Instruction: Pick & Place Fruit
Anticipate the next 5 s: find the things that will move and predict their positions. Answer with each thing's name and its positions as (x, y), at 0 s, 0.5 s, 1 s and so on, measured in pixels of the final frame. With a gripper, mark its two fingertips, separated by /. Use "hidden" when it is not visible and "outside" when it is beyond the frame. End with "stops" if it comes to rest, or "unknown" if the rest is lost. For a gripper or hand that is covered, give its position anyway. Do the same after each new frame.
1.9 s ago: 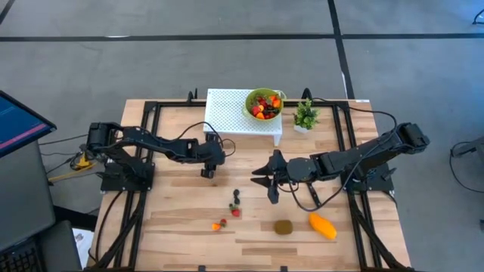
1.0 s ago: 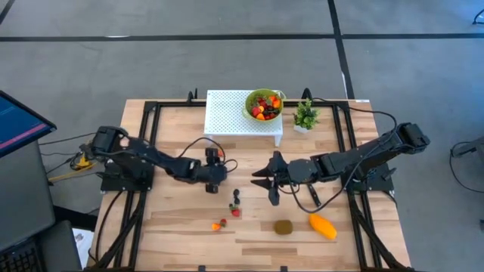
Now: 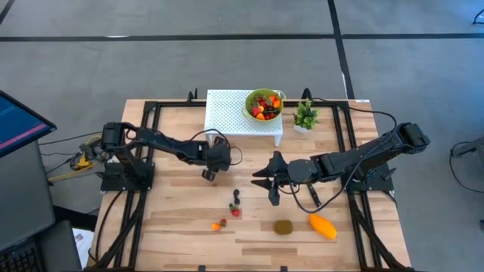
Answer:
robot's left gripper: (224, 155)/(222, 162) (226, 158)/(223, 165) (224, 145)/(229, 153) (221, 144)/(233, 150) (219, 148)/(228, 152) (216, 147)/(225, 152) (218, 156)/(227, 162) (219, 155)/(227, 160) (222, 156)/(226, 159) (229, 163)/(232, 167) (244, 162)/(246, 167)
robot's right gripper: (251, 182)/(252, 176) (252, 181)/(253, 176) (251, 184)/(252, 179) (250, 191)/(251, 186) (249, 191)/(250, 185) (249, 191)/(250, 186) (249, 192)/(250, 187) (249, 192)/(250, 187) (249, 192)/(250, 186) (249, 192)/(250, 187) (254, 199)/(255, 193)

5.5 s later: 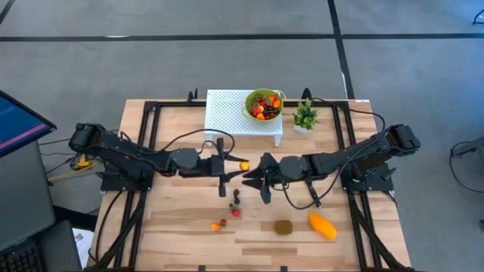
small orange fruit: (244, 165) (244, 161) (244, 160) (244, 158) (244, 157) (239, 156) (226, 151) hidden hidden hidden (216, 153)
robot's left gripper: (249, 161)/(249, 168) (249, 157)/(249, 164) (249, 156)/(249, 164) (249, 156)/(249, 164) (247, 150)/(249, 164) (232, 128)/(241, 147) (232, 128)/(241, 147) (232, 128)/(241, 147) (228, 137)/(236, 154) (217, 144)/(225, 159) (213, 144)/(222, 157)
robot's right gripper: (242, 183)/(243, 178) (239, 172)/(239, 166) (238, 168)/(239, 163) (238, 165)/(238, 165) (238, 165)/(238, 165) (251, 146)/(251, 146) (251, 151)/(251, 151) (251, 161)/(251, 161) (285, 153)/(285, 153) (272, 123)/(272, 123) (267, 103)/(267, 103)

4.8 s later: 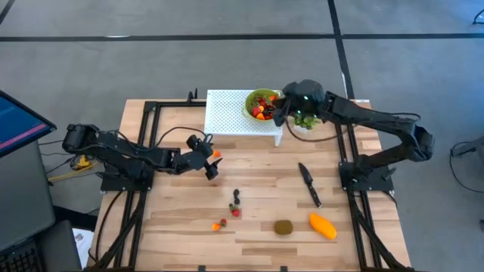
robot's left gripper: (214, 144)/(222, 158) (215, 145)/(222, 159) (215, 144)/(223, 158) (216, 143)/(224, 157) (217, 143)/(224, 157) (217, 143)/(224, 157) (217, 143)/(225, 157) (219, 147)/(223, 162) (217, 149)/(220, 161) (217, 153)/(221, 165) (218, 158)/(220, 170)
robot's right gripper: (272, 102)/(272, 102) (266, 102)/(267, 101) (260, 104)/(267, 97) (264, 105)/(267, 102) (266, 106)/(267, 104) (263, 110)/(270, 102) (263, 109)/(267, 104) (261, 111)/(268, 102) (261, 111)/(269, 103) (260, 114)/(267, 106) (259, 117)/(266, 108)

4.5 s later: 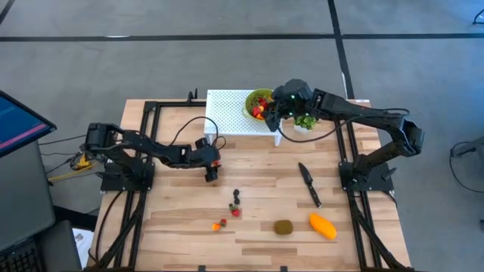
small orange fruit: (215, 162) (215, 163) (215, 164) (220, 170) (228, 180) (239, 175) (248, 167) (248, 168) (249, 163) (249, 160) (249, 159)
robot's left gripper: (217, 153)/(221, 165) (218, 158)/(220, 170) (217, 160)/(219, 169) (217, 161)/(219, 168) (229, 175)/(229, 183) (244, 176)/(244, 181) (251, 167)/(252, 172) (251, 166)/(252, 171) (252, 159)/(253, 164) stops
robot's right gripper: (260, 114)/(267, 106) (259, 117)/(266, 108) (260, 117)/(266, 108) (258, 121)/(265, 112) (252, 170)/(256, 159) (252, 178)/(258, 165) (248, 176)/(253, 162) (246, 173)/(250, 159) (244, 165)/(247, 154) stops

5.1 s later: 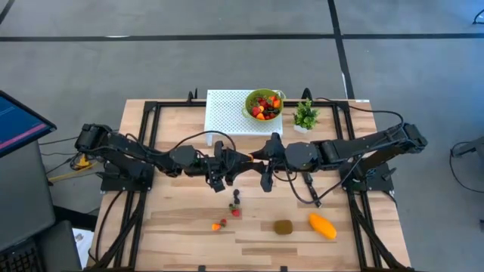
small orange fruit: (250, 158) (254, 135) (268, 100) (271, 103) (272, 104) (272, 105) hidden (271, 114) stops
robot's left gripper: (252, 159)/(253, 166) (251, 156)/(254, 166) (251, 156)/(253, 165) (251, 156)/(253, 165) (251, 156)/(253, 165) (251, 156)/(253, 165) (250, 161)/(253, 171) (247, 171)/(249, 186) (234, 208)/(231, 222) (217, 209)/(214, 222) (211, 203)/(208, 216)
robot's right gripper: (244, 163)/(246, 157) (250, 141)/(253, 136) (263, 105)/(268, 101) (268, 105)/(272, 102) (269, 109)/(273, 106) (267, 108)/(274, 103) (258, 121)/(263, 114) (259, 157)/(261, 152) (262, 172)/(264, 166) (261, 165)/(264, 160) (262, 163)/(264, 158)

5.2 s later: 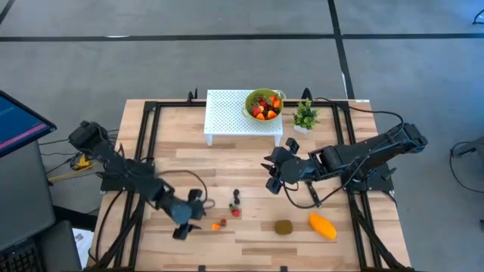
small orange fruit: (216, 226) (216, 226) (216, 226) (217, 225) (218, 224) (220, 219) (223, 212) (231, 181) (235, 155) (243, 148) (253, 149)
robot's left gripper: (206, 216)/(201, 228) (214, 220)/(211, 233) (216, 222)/(212, 234) (219, 223)/(215, 234) (219, 223)/(216, 232) (219, 222)/(217, 229) (223, 216)/(221, 222) (233, 177)/(233, 183) (235, 151)/(236, 155) (243, 146)/(244, 150) (255, 144)/(256, 147)
robot's right gripper: (262, 164)/(264, 159) (262, 165)/(264, 160) (261, 165)/(264, 159) (261, 164)/(264, 159) (262, 165)/(264, 159) (261, 165)/(264, 159) (260, 164)/(263, 159) (255, 164)/(258, 159) (253, 163)/(257, 155) (248, 157)/(255, 144) (247, 156)/(253, 143)

